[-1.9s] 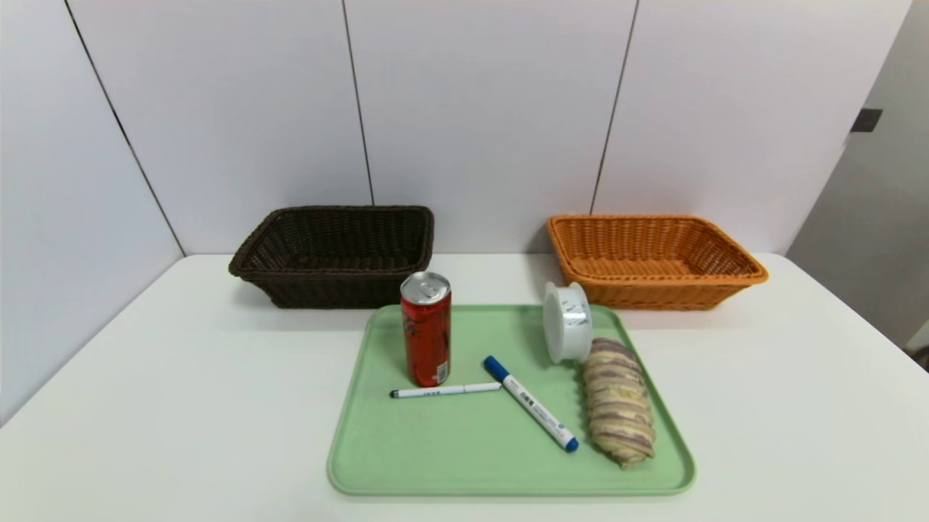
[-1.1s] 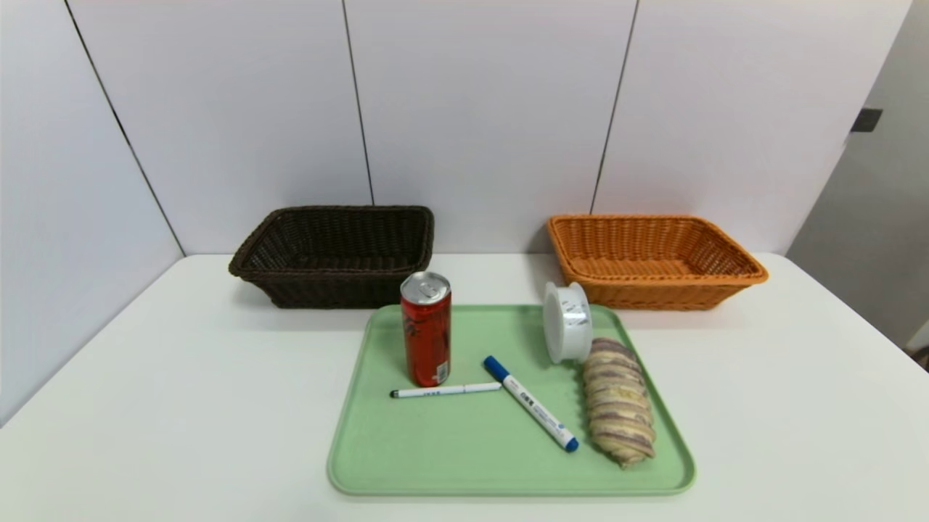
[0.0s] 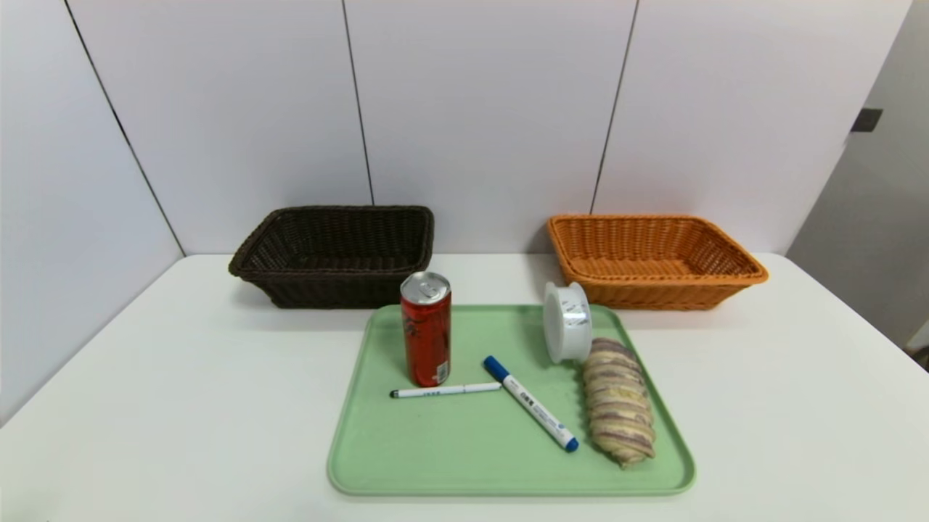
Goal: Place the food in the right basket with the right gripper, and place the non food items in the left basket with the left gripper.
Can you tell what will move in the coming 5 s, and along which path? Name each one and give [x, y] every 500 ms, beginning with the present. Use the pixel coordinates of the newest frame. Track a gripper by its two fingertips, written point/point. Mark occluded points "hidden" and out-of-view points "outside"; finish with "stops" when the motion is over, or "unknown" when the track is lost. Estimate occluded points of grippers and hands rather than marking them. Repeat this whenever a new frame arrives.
red soda can: [427, 329] [427, 329] [427, 329] [427, 329] [427, 329] [427, 329] [427, 329] [427, 329] [427, 329] [427, 328] [426, 310]
robot's left gripper: outside [7, 422]/[98, 451] [48, 403]/[133, 432] [69, 399]/[152, 424] [65, 403]/[150, 427] [65, 405]/[150, 429] [67, 409]/[151, 433] [69, 417]/[153, 442] stops
robot's right gripper: outside [883, 417]/outside [693, 374]/[733, 313] [521, 328]/[567, 276] [430, 312]/[483, 261] [408, 326]/[460, 276] [395, 327]/[447, 280] [390, 329]/[442, 284] [386, 327]/[438, 284] [399, 318]/[428, 293] [398, 306]/[426, 282]

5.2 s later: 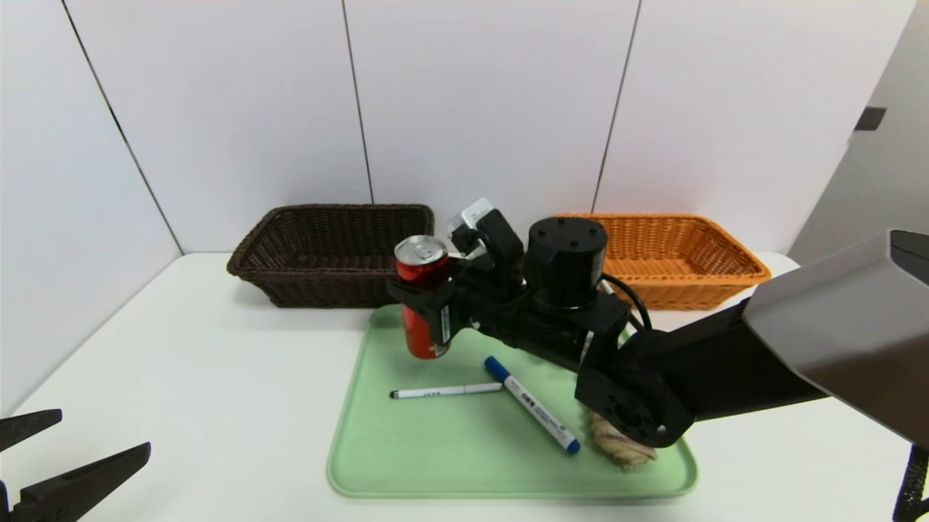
red soda can: [424, 297] [429, 238] [507, 150] [601, 137] [643, 169] [652, 206] [648, 221] [643, 234] stops
robot's right gripper: [395, 286]/[425, 263] [399, 223]/[432, 205] [481, 121]/[513, 113] [579, 111]/[610, 106] [631, 140]/[661, 136] [636, 182]/[664, 179] [633, 200]/[661, 197] [629, 210]/[656, 206] [627, 213]/[654, 209] [619, 212]/[659, 206] [630, 190]/[678, 183]

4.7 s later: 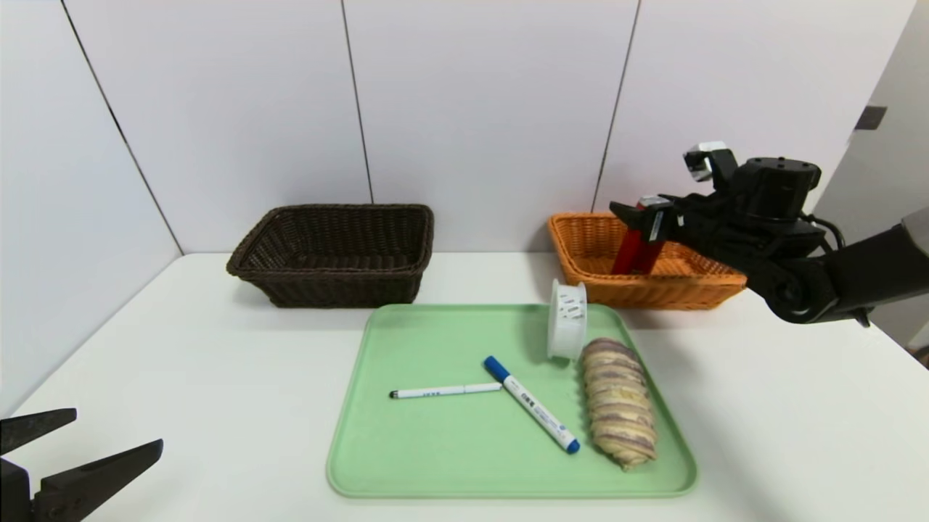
robot's left gripper: [77, 418]/[160, 442] [72, 412]/[156, 434] [68, 388]/[152, 410] [102, 321]/[173, 343] [219, 296]/[272, 326] [328, 325]/[372, 385] [395, 353]/[438, 422] [440, 346]/[481, 413] [436, 354]/[476, 415] [436, 354]/[471, 414] [439, 362]/[473, 419]
robot's right gripper: [619, 206]/[663, 200] [650, 168]/[702, 163] [708, 142]/[771, 144] [805, 164]/[887, 171] [850, 222]/outside [786, 267]/[860, 259] [749, 301]/[814, 285] [747, 321]/[812, 302] [737, 333]/[801, 314] [729, 339]/[793, 322] [722, 343]/[785, 327]

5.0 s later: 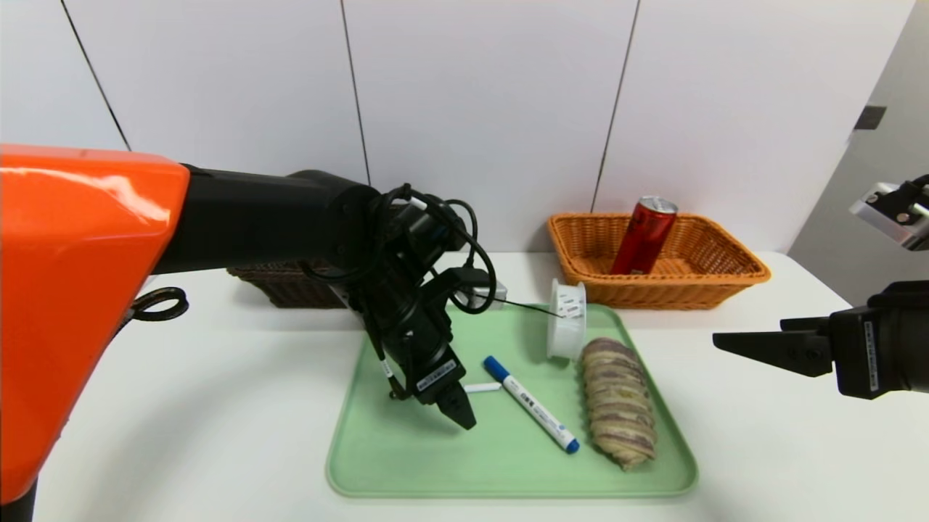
thin white pen: [446, 390] [446, 390] [446, 390] [446, 390] [446, 390] [446, 390] [444, 389] [425, 353] [377, 282] [350, 228] [336, 214]
blue-capped marker: [531, 403] [531, 403] [531, 403] [531, 403] [531, 403] [531, 403] [539, 394] [545, 390] stops
robot's left gripper: [439, 362]/[473, 419] [445, 366]/[478, 422] [443, 362]/[476, 418] [439, 360]/[470, 418] [441, 363]/[472, 422] [447, 374]/[464, 406] [455, 387]/[456, 389] [443, 355]/[444, 356] [393, 284]/[394, 286] [350, 225]/[351, 226] [343, 203]/[343, 204]

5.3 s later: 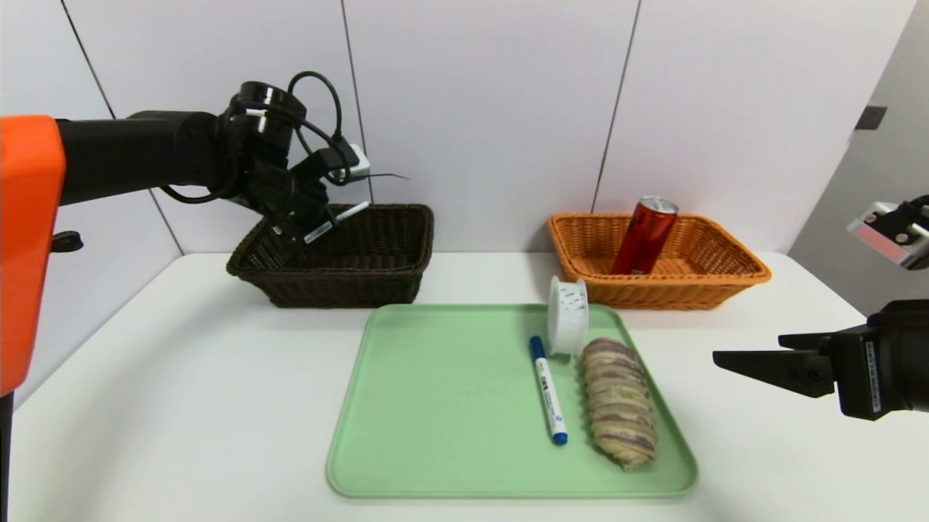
thin white pen: [330, 223] [334, 244] [354, 270] [354, 270] [354, 270] [354, 270] [354, 270] hidden hidden hidden hidden
robot's left gripper: [337, 218]/[338, 219] [338, 236]/[338, 237] [329, 225]/[347, 249] [313, 189]/[354, 211] [314, 206]/[376, 208] [373, 254]/[454, 255] [431, 299]/[515, 313] [466, 334]/[548, 354] [483, 349]/[562, 372] [497, 350]/[573, 371] [498, 361]/[571, 383]

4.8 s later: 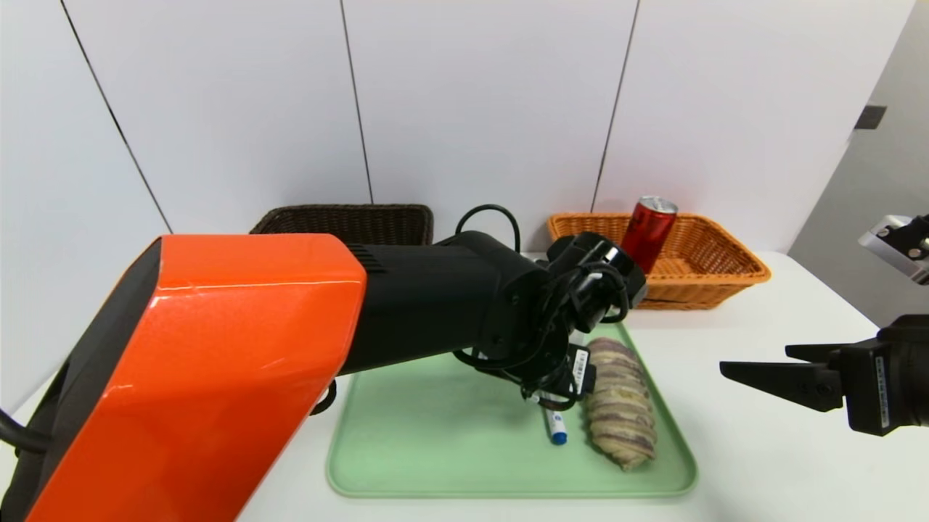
blue-capped marker: [547, 390] [547, 390] [546, 390] [529, 383] [483, 345] [434, 280] [381, 244] [328, 215] [322, 223] [327, 241] [332, 259]
robot's left gripper: [498, 356]/[573, 377] [497, 367]/[568, 390] [512, 376]/[551, 388] [522, 378]/[529, 380] [475, 340]/[481, 341] [429, 267]/[436, 268] [379, 212]/[387, 214] [328, 202]/[332, 207] [325, 204]/[328, 209] [329, 227]/[331, 231] [324, 220]/[337, 240]
robot's right gripper: [729, 370]/[790, 352] [732, 370]/[793, 353] [732, 369]/[793, 352] [732, 369]/[793, 352] [733, 367]/[794, 349] [738, 359]/[799, 341] [738, 359]/[799, 341] [737, 364]/[798, 345] [738, 366]/[799, 346] [746, 369]/[807, 348] [750, 368]/[811, 347]

